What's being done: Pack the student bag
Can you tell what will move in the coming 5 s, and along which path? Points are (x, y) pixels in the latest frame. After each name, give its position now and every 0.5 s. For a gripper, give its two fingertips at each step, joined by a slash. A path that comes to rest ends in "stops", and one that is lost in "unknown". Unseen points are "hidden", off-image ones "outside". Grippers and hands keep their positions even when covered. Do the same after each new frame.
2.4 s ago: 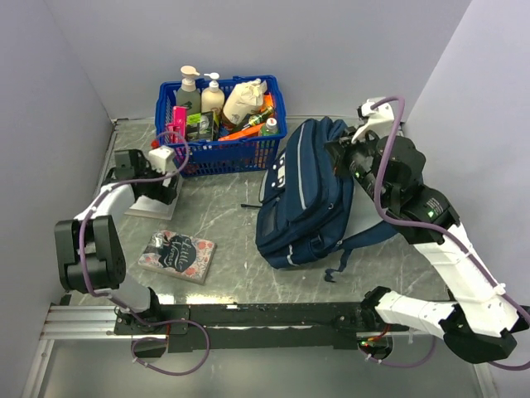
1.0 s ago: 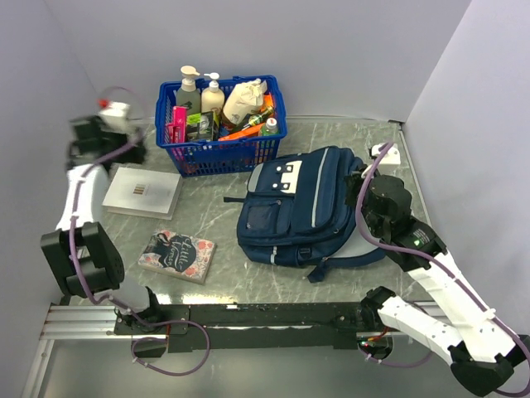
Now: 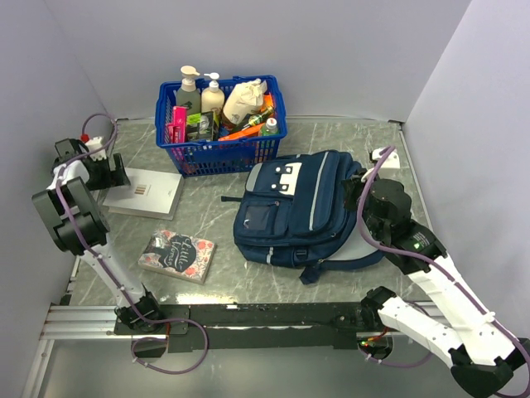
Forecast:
navy blue backpack: (300, 211) (306, 211) (318, 209) (323, 205) (325, 194) (280, 186) (229, 194) (214, 198) (225, 216) stops
white book: (144, 193) (157, 196) (195, 209) (233, 225) (247, 229) (245, 229) (242, 230) (241, 230) hidden hidden hidden
robot's left gripper: (107, 187)/(130, 183) (130, 187)/(143, 188) (162, 195)/(171, 195) (218, 215)/(223, 218) (212, 208)/(227, 215) (154, 162)/(174, 167) (99, 156)/(118, 152) (108, 152)/(124, 153) (210, 183)/(218, 203) (216, 188)/(228, 207) (212, 186)/(232, 206)
robot's right gripper: (344, 181)/(345, 181) (340, 173)/(341, 173) (337, 157)/(338, 157) (339, 149)/(340, 149) (338, 130)/(338, 129) (272, 116)/(273, 116) (190, 131)/(190, 131) (200, 139)/(201, 139) (237, 149)/(238, 149) (238, 151)/(239, 152) (235, 153)/(237, 153)

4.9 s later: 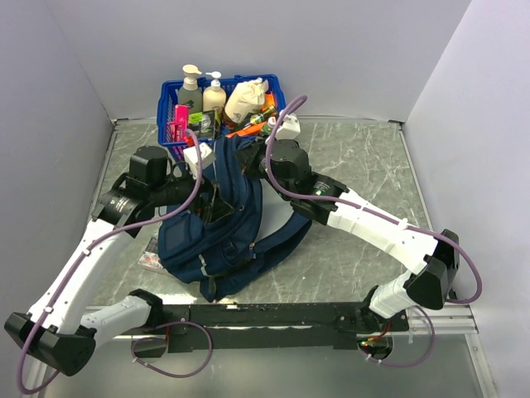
navy blue backpack: (225, 217) (222, 216) (210, 198) (177, 199) (188, 219) (191, 224) (191, 225) stops
white book: hidden hidden (238, 227) (237, 226) (237, 226) (237, 226) (237, 226) (237, 226) (238, 225) (240, 223) (254, 205)
robot's left gripper: (217, 190)/(234, 209) (221, 198)/(221, 198) (178, 157)/(178, 157) (137, 157)/(138, 157) (169, 196)/(170, 196) (175, 204)/(175, 204) (176, 206)/(176, 206) (177, 207)/(178, 207) (178, 208)/(179, 208) (180, 209)/(180, 210) (184, 211)/(185, 211)
robot's right gripper: (236, 152)/(237, 153) (237, 154)/(238, 155) (233, 136)/(258, 133) (291, 169)/(315, 168) (272, 219)/(289, 223) (265, 222)/(273, 226) (263, 222)/(269, 226) (264, 222)/(272, 225) (266, 228)/(273, 231) (263, 225)/(264, 225) (282, 207)/(282, 207)

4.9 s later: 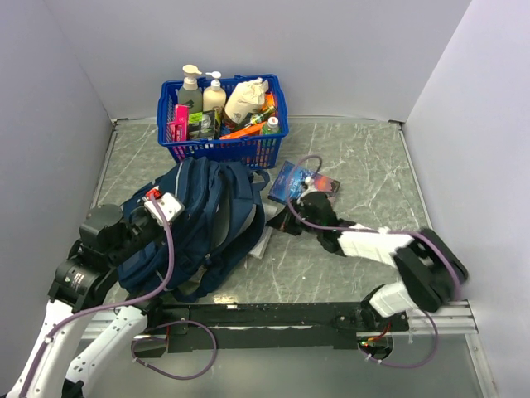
navy blue backpack: (193, 227) (191, 229) (187, 230) (187, 230) (190, 230) (188, 233) (188, 236) (192, 237) (198, 239) stops
white book: (241, 222) (267, 194) (279, 185) (280, 185) (273, 190) (259, 215) (267, 239) (280, 265) (291, 289) stops
robot's left gripper: (181, 209)/(182, 210) (190, 215)/(190, 215) (182, 210)/(182, 211) (187, 209)/(187, 209) (189, 194)/(189, 194) (195, 214)/(195, 214) (196, 219)/(196, 219) (200, 229)/(200, 229) stops
robot's right gripper: (269, 222)/(269, 222) (311, 182)/(311, 182) (315, 184)/(315, 184) (310, 189)/(310, 189) (302, 195)/(302, 195) (290, 235)/(290, 235) (295, 256)/(295, 256) (292, 242)/(292, 242) (289, 239)/(310, 237) (294, 244)/(315, 236) (287, 247)/(299, 245)

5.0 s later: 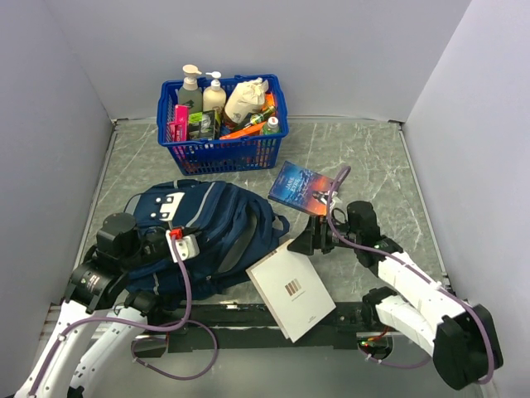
white book: (291, 289) (288, 290) (285, 280) (277, 269) (264, 256) (251, 243) (236, 232) (223, 235) (218, 243) (218, 247) (216, 250)
robot's left gripper: (202, 230)/(202, 230) (201, 229)/(201, 230) (200, 228)/(200, 229) (198, 226)/(198, 226) (196, 226)/(197, 226) (199, 227)/(199, 227) (202, 224)/(202, 224) (209, 215)/(209, 219) (208, 192)/(218, 220) (204, 187)/(220, 208) (201, 200)/(211, 211)
robot's right gripper: (287, 247)/(301, 244) (286, 262)/(291, 263) (284, 259)/(285, 263) (293, 238)/(288, 234) (290, 215)/(288, 221) (274, 204)/(275, 211) (240, 204)/(245, 213) (204, 197)/(209, 206) (203, 210)/(210, 218) (201, 208)/(209, 211) (199, 212)/(207, 215)

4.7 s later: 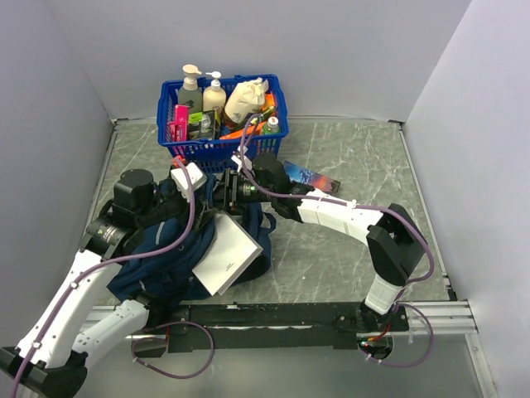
navy blue backpack: (190, 240) (188, 241) (189, 239) (193, 239) (194, 239) (195, 239) (202, 236) (212, 232) (229, 239) (237, 240) (232, 234)
white book: (218, 248) (216, 250) (222, 247) (228, 242) (225, 243) (223, 245) (224, 247) (227, 250) (241, 244) (240, 231) (229, 227)
robot's left gripper: (203, 190)/(218, 210) (204, 207)/(206, 209) (210, 183)/(210, 183) (217, 174)/(222, 188) (205, 199)/(222, 225) (202, 201)/(217, 218) (205, 201)/(214, 208) (210, 192)/(210, 192) (232, 196)/(232, 196) (234, 200)/(234, 200) (233, 200)/(233, 200)
robot's right gripper: (200, 209)/(208, 212) (200, 213)/(207, 217) (207, 207)/(215, 212) (226, 206)/(234, 213) (218, 205)/(226, 210) (216, 207)/(224, 212) (214, 209)/(222, 214) (213, 210)/(220, 215) (241, 202)/(247, 208) (261, 190)/(269, 198) (238, 179)/(246, 188)

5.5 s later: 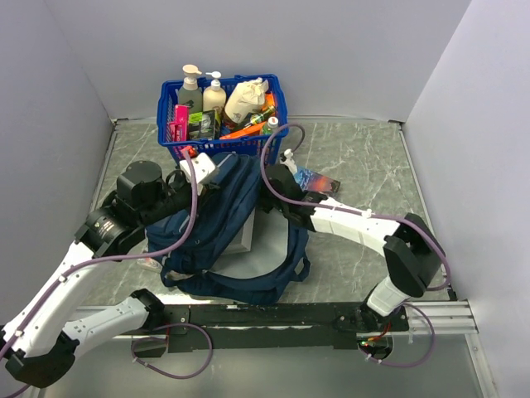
navy blue backpack: (227, 230) (228, 232) (229, 234) (231, 233) (234, 232) (235, 231) (221, 219) (183, 196) (150, 188) (134, 197) (121, 203)
white book: (219, 224) (221, 226) (222, 229) (222, 225) (223, 221) (223, 218) (208, 209) (166, 195) (133, 192) (119, 197) (108, 201)
robot's left gripper: (220, 187)/(220, 187) (221, 184)/(221, 184) (223, 185)/(223, 185) (225, 175)/(225, 175) (215, 167)/(215, 167) (212, 170)/(212, 170) (186, 146)/(186, 146) (124, 111)/(124, 111) (74, 111)/(74, 111) (62, 118)/(62, 118) (64, 123)/(64, 123)
robot's right gripper: (229, 182)/(249, 197) (249, 204)/(259, 205) (260, 223)/(260, 223) (237, 234)/(237, 234) (227, 205)/(239, 203) (283, 181)/(304, 179) (307, 207)/(330, 210) (299, 220)/(320, 224) (243, 239)/(259, 235) (209, 255)/(223, 243) (200, 273)/(211, 249)

